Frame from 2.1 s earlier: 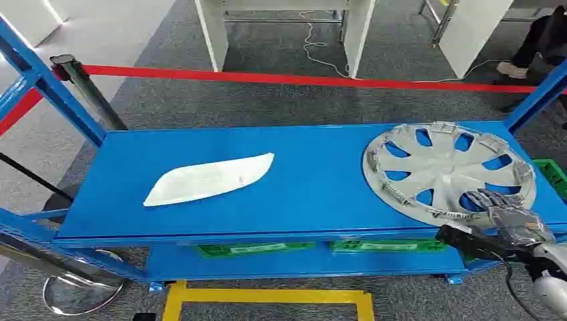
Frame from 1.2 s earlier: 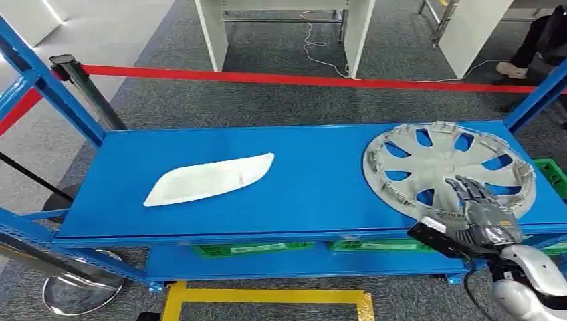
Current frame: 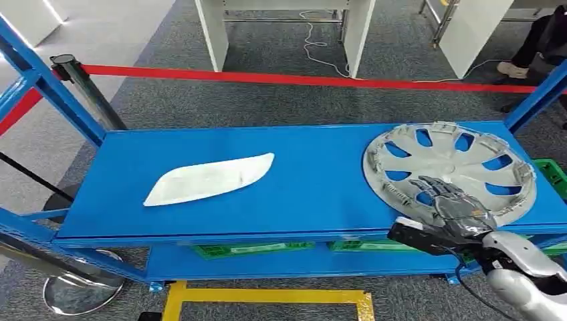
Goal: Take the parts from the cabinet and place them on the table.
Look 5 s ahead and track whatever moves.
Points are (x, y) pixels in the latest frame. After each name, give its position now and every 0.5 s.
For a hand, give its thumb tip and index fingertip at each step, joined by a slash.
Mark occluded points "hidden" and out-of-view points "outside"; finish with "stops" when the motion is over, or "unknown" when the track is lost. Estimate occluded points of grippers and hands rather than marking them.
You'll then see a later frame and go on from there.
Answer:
grey plastic hubcap: (449, 175) (449, 175) (449, 175) (449, 175) (449, 175) (449, 175) (450, 175) (452, 176) (454, 177) (463, 178) (477, 180)
right robot hand: (413, 219)/(410, 181) (418, 226)/(421, 188) (423, 233)/(430, 197) (436, 232)/(448, 197) (444, 235)/(454, 201) (446, 233)/(456, 199) (446, 229)/(455, 197) (448, 228)/(454, 203) (450, 227)/(453, 209) (449, 225)/(451, 211) (445, 223)/(447, 210)

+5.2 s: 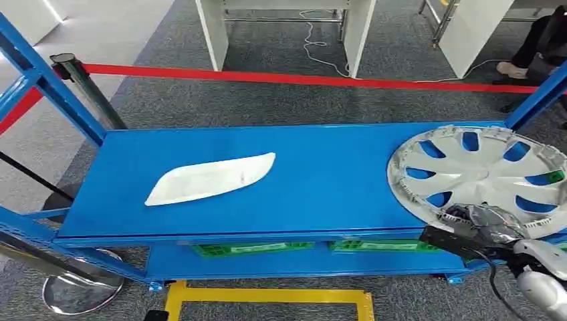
grey plastic hubcap: (482, 181) (474, 179) (467, 176) (464, 172) (463, 165) (457, 154) (450, 142) (442, 129) (434, 131) (423, 127) (414, 119)
right robot hand: (443, 223)/(446, 210) (429, 222)/(433, 206) (418, 221)/(423, 203) (414, 220)/(420, 200) (411, 216)/(419, 196) (403, 208)/(412, 188) (394, 200)/(405, 179) (385, 192)/(398, 170) (380, 192)/(392, 170) (372, 189)/(384, 167) (364, 184)/(375, 162)

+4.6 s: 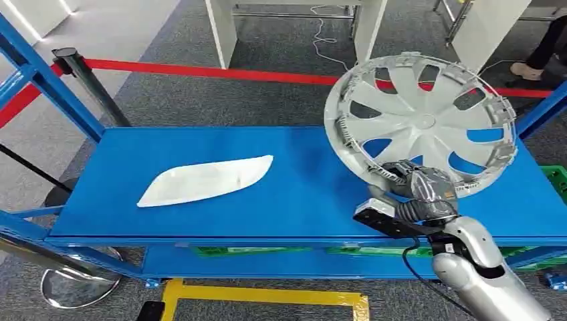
grey plastic hubcap: (420, 124) (411, 117) (405, 112) (405, 114) (431, 117) (442, 118) (452, 119) (449, 124) (449, 127) (456, 120) (455, 113)
right robot hand: (369, 187)/(382, 165) (361, 182)/(373, 160) (355, 181)/(367, 159) (356, 182)/(367, 160) (375, 183)/(389, 160) (384, 182)/(397, 160) (392, 182)/(406, 161) (393, 184)/(406, 163) (394, 185)/(407, 164) (397, 183)/(410, 161) (398, 179)/(408, 157)

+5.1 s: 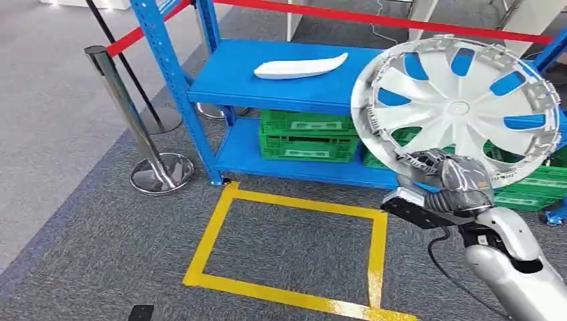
grey plastic hubcap: (455, 113) (447, 114) (447, 114) (449, 112) (454, 110) (452, 110) (454, 106) (449, 106) (443, 97) (428, 88) (421, 84)
right robot hand: (398, 178)/(408, 156) (393, 178)/(405, 155) (394, 178)/(406, 156) (395, 177)/(407, 155) (399, 179)/(409, 157) (398, 178)/(408, 156) (401, 176)/(412, 153) (397, 174)/(410, 150) (393, 169)/(406, 144) (382, 161)/(392, 137) (376, 161)/(384, 137)

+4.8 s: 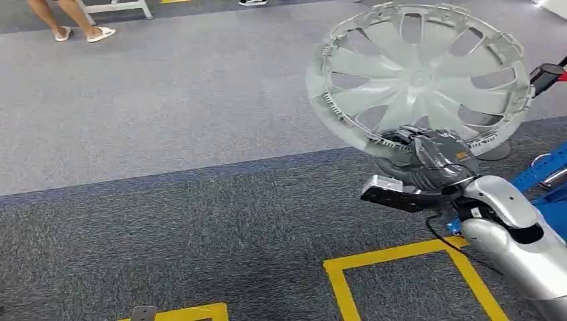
grey plastic hubcap: (420, 82) (421, 87) (422, 92) (423, 98) (415, 101) (416, 100) (410, 100) (412, 102) (417, 98) (423, 95) (416, 96)
right robot hand: (375, 159)/(383, 135) (378, 164)/(386, 140) (379, 168)/(386, 145) (378, 173)/(385, 149) (373, 174)/(380, 150) (375, 172)/(382, 148) (371, 169)/(376, 146) (371, 168)/(377, 147) (377, 165)/(383, 142) stops

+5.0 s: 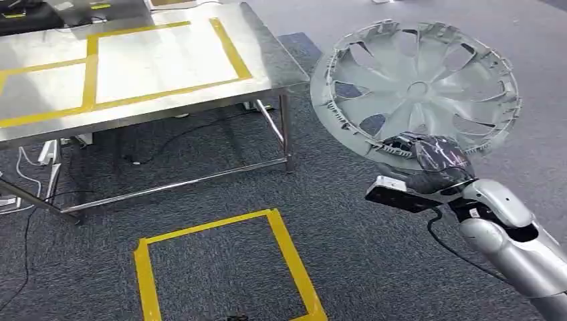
grey plastic hubcap: (416, 96) (425, 91) (432, 93) (439, 94) (442, 93) (436, 90) (408, 88) (358, 82) (314, 85) (289, 88) (281, 93)
right robot hand: (378, 164)/(384, 142) (385, 164)/(390, 141) (386, 164)/(391, 142) (392, 166)/(397, 143) (395, 166)/(400, 143) (390, 165)/(395, 143) (368, 162)/(372, 140) (328, 156)/(329, 132) (293, 158)/(291, 134) (273, 161)/(269, 136) (266, 164)/(262, 139)

